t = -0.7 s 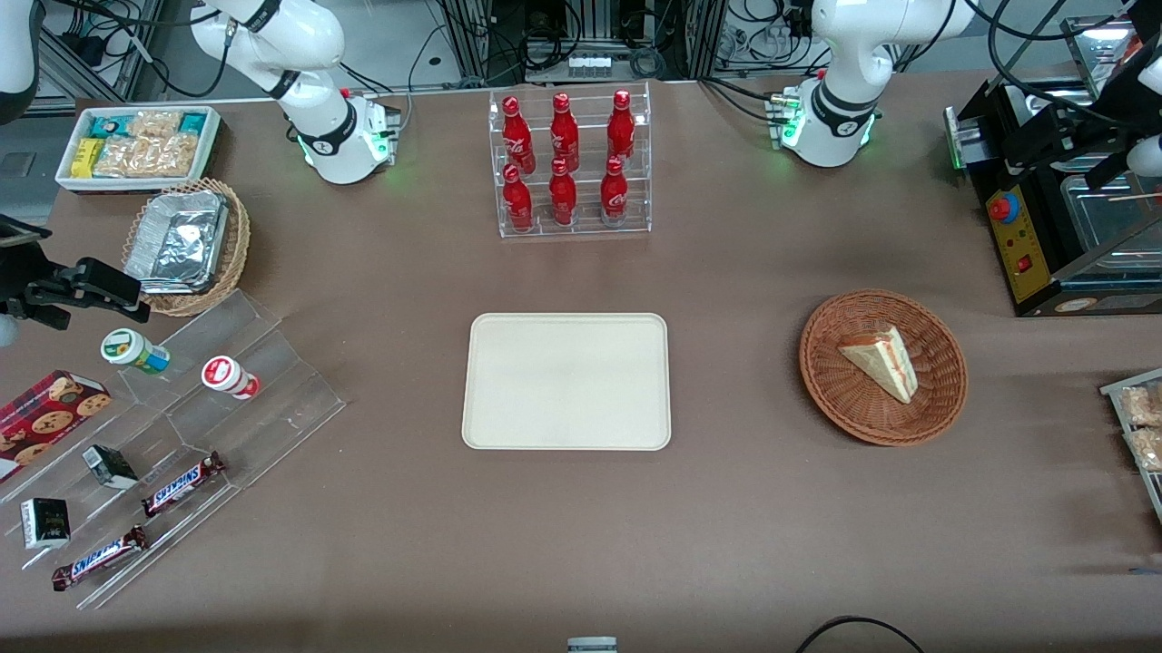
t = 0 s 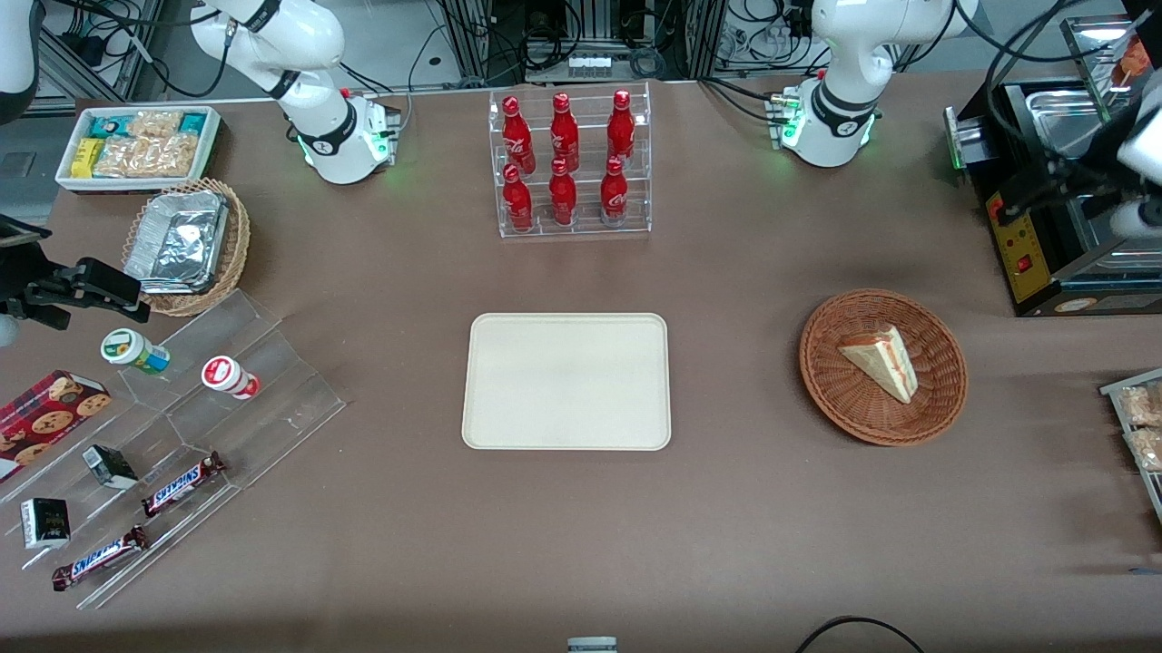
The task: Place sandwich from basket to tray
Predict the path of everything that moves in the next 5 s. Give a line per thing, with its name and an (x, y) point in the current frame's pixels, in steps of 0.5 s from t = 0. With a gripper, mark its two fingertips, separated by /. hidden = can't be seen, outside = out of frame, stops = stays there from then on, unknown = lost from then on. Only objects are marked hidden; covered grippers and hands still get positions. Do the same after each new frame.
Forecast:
triangular sandwich: (882, 361) (882, 361) (882, 361) (883, 363) (884, 369) (874, 365) (851, 344) (746, 351) (666, 366) (640, 371) (636, 373)
gripper: (1002, 220)/(1080, 213) (974, 294)/(1033, 269) (920, 341)/(956, 307) (879, 363)/(908, 328) (870, 357)/(894, 325) (871, 353)/(881, 341) (847, 317)/(855, 312) (732, 313)/(741, 310) (651, 322)/(659, 321) (637, 338)/(645, 338) (626, 336)/(633, 336)

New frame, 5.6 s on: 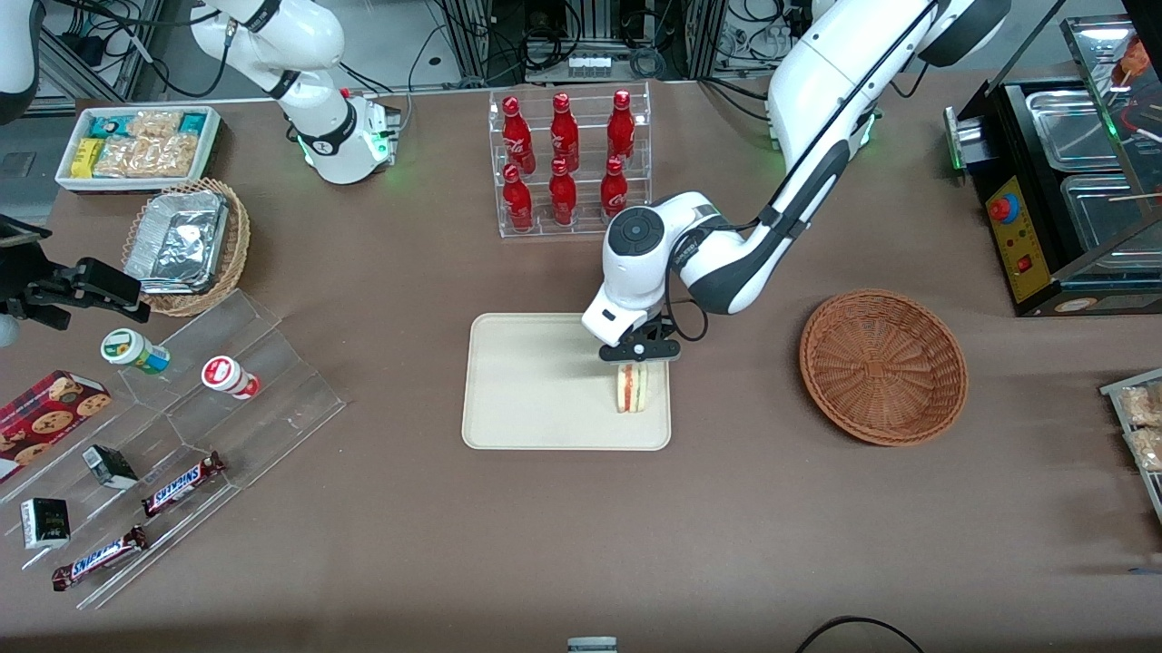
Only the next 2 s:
gripper: (627, 349)/(641, 348) (610, 358)/(658, 353) (659, 339)/(716, 323) (800, 302)/(867, 287) (900, 293)/(971, 283)

